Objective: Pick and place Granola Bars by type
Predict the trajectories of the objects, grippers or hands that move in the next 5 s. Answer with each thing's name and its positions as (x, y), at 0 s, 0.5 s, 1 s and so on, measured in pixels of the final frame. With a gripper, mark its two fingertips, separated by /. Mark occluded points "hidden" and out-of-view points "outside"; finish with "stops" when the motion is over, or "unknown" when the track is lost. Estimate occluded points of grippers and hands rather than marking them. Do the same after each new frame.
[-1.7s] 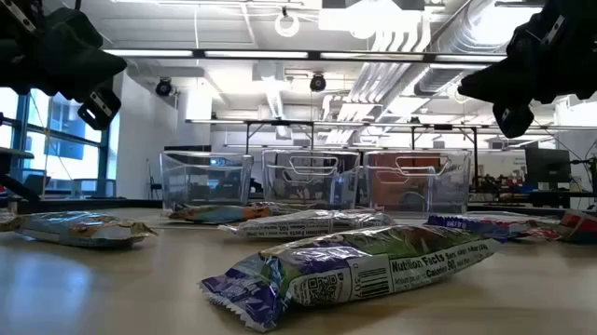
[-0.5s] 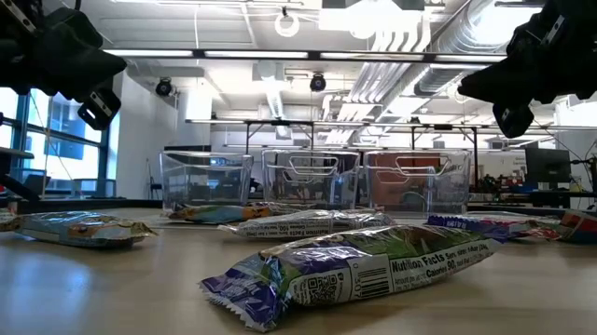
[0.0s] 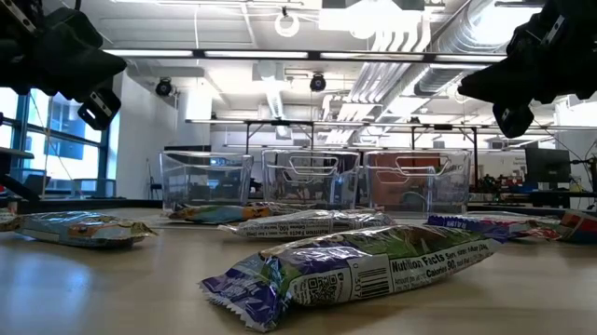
robot's left gripper: (123, 67)/(122, 65) (123, 67)/(122, 65) (123, 67)/(122, 65) (123, 67)/(122, 65) (123, 67)/(122, 65) (123, 67)/(122, 65) (123, 66)/(122, 65) (138, 66)/(137, 64) (142, 77)/(142, 75) (153, 94)/(152, 89) (169, 34)/(166, 25)
robot's right gripper: (462, 83)/(461, 87) (462, 83)/(461, 87) (462, 83)/(461, 87) (462, 83)/(461, 87) (462, 83)/(461, 87) (462, 83)/(461, 87) (454, 90)/(454, 93) (456, 96)/(457, 97) stops

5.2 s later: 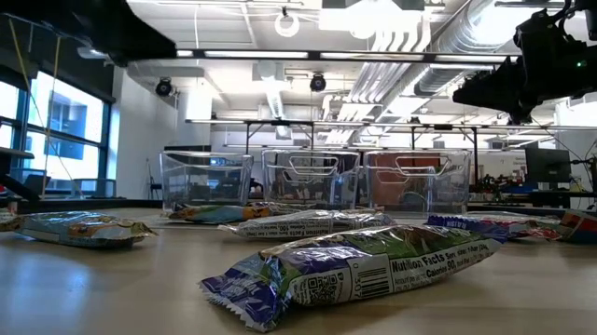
dark foil granola bar: (190, 210) (190, 210) (190, 210) (190, 210) (190, 210) (196, 210) (199, 210) (199, 210) (202, 210) (207, 196) (215, 161)
robot's left gripper: (181, 59)/(180, 52) (183, 171)/(186, 167) (177, 198)/(182, 200) (181, 209)/(187, 212) (187, 216)/(189, 216) (192, 217)/(194, 217) (200, 210)/(205, 211) (214, 197)/(219, 198) (206, 220)/(213, 223) (214, 219)/(214, 220) (247, 144)/(247, 144)
robot's right gripper: (454, 95)/(454, 96) (454, 96)/(455, 98) (455, 99)/(455, 100) (455, 101)/(455, 102) (455, 104)/(456, 105) stops

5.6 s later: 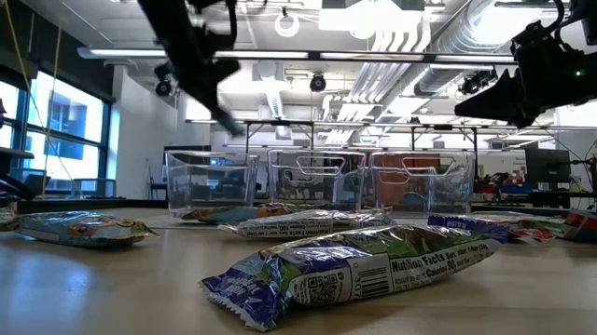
dark foil granola bar: (224, 118) (221, 159) (218, 193) (211, 205) stops
robot's left gripper: (217, 117)/(217, 117) (204, 178)/(204, 178) (212, 186)/(216, 187) (225, 154)/(231, 153) (204, 49)/(208, 42) (172, 99)/(175, 95) (194, 130)/(199, 126) (199, 134)/(205, 130) (204, 131)/(210, 126) (210, 127)/(216, 120) (208, 127)/(213, 120)
robot's right gripper: (456, 109)/(456, 110) (457, 111)/(457, 112) (456, 111)/(457, 112) (456, 111)/(457, 112) (456, 111)/(457, 112) (457, 105)/(456, 106) (461, 53)/(449, 61) (447, 21)/(419, 31) (451, 103)/(419, 113) (482, 194)/(436, 187) (489, 185)/(405, 175)

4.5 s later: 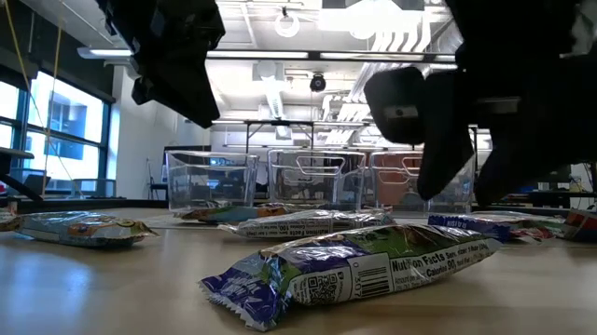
purple and green granola bar: (347, 271) (347, 271) (326, 268) (288, 196) (250, 125) (229, 114) (235, 159) (222, 192) (217, 200) stops
clear plastic bin: (316, 181) (316, 181) (316, 181) (316, 181) (316, 181) (316, 181) (323, 181) (328, 181) stops
robot's left gripper: (210, 127)/(216, 120) (208, 127)/(213, 120) (206, 128)/(212, 120) (214, 86)/(219, 73) outside outside outside stops
robot's right gripper: (482, 194)/(436, 187) (489, 185)/(405, 175) (429, 293)/(365, 265) (406, 227)/(371, 220) (248, 38)/(250, 37) (236, 125)/(239, 122) (236, 162)/(238, 158) (229, 153)/(232, 144) (242, 70)/(244, 61) (313, 38)/(306, 41) (305, 103)/(295, 96)

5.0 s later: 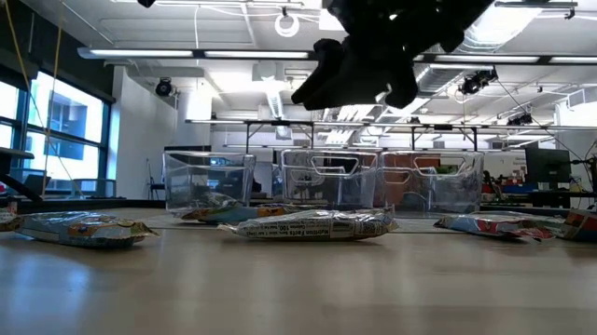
green foil granola bar: (287, 209) (287, 209) (288, 210) (292, 210) (299, 211) (299, 211) (271, 189) (244, 187) (219, 192) (201, 200) (201, 200)
robot's left gripper: outside outside outside outside outside outside outside outside outside outside (187, 5)/outside
robot's right gripper: (305, 103)/(295, 96) (281, 157)/(271, 150) (263, 197)/(256, 188) (302, 220)/(289, 209) (295, 210)/(284, 202) (297, 228)/(287, 219) (268, 194)/(266, 191) (208, 99)/(208, 98) (209, 140)/(212, 139) (200, 107)/(206, 105) (263, 19)/(264, 15)

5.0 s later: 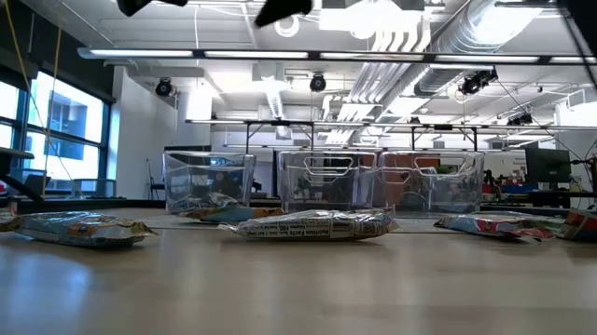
blue and orange granola bar: (237, 215) (237, 215) (237, 215) (237, 215) (237, 215) (238, 215) (250, 208) (297, 152) (328, 125) (326, 177) (325, 204)
robot's left gripper: (187, 5)/outside (165, 43)/(165, 29) (188, 86)/(189, 80) (246, 121)/(247, 116) (254, 173)/(247, 174) (253, 222)/(249, 227) (252, 223)/(250, 224) (312, 145)/(315, 146) (330, 129)/(334, 128) (322, 172)/(328, 172) (323, 158)/(333, 160)
robot's right gripper: (263, 19)/(264, 15) outside (411, 30)/(403, 38) (410, 31)/(403, 39) (410, 31)/(402, 40) (410, 32)/(403, 42) (410, 32)/(403, 42) (410, 32)/(403, 41) (410, 34)/(403, 43) (412, 38)/(404, 47) (412, 40)/(404, 48)

